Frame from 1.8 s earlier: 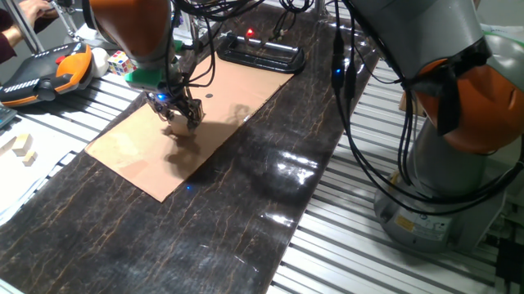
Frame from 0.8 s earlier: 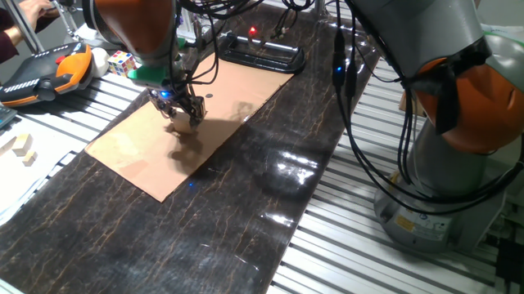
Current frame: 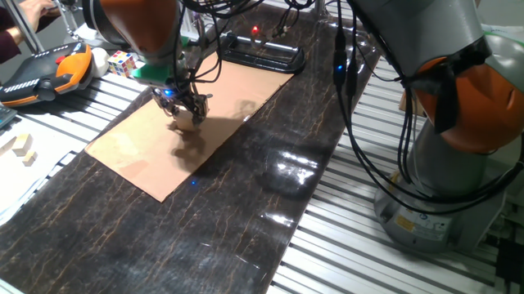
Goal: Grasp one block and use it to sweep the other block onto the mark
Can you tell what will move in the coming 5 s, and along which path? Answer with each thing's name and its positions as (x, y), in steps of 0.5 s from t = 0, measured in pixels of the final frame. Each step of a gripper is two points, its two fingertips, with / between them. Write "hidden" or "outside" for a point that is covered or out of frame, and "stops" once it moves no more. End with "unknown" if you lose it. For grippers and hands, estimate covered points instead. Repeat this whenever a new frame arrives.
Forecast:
long wooden block: (191, 111) (192, 109) (194, 108) (195, 106) (196, 105) (198, 103) (199, 102) (200, 100) (201, 99) stops
gripper: (179, 116)/(196, 120) (180, 114)/(198, 118) (182, 112)/(200, 116) (184, 111)/(201, 114) (185, 109)/(202, 113) (185, 108)/(202, 111) (187, 106)/(204, 110) (189, 104)/(206, 108) (189, 103)/(207, 107) stops

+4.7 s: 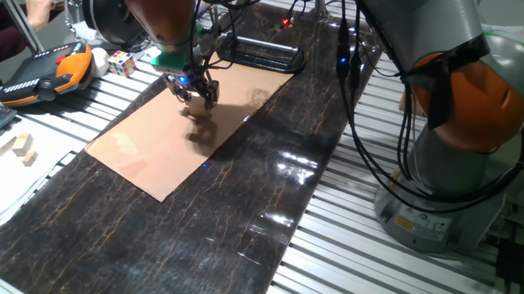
gripper: (190, 102)/(208, 105) (190, 101)/(208, 104) (191, 100)/(208, 103) (191, 100)/(208, 103) (191, 100)/(208, 103) (186, 97)/(211, 103) (179, 93)/(208, 99) (166, 89)/(195, 93) (159, 94)/(177, 96) (163, 107)/(165, 108) (167, 103)/(167, 102)

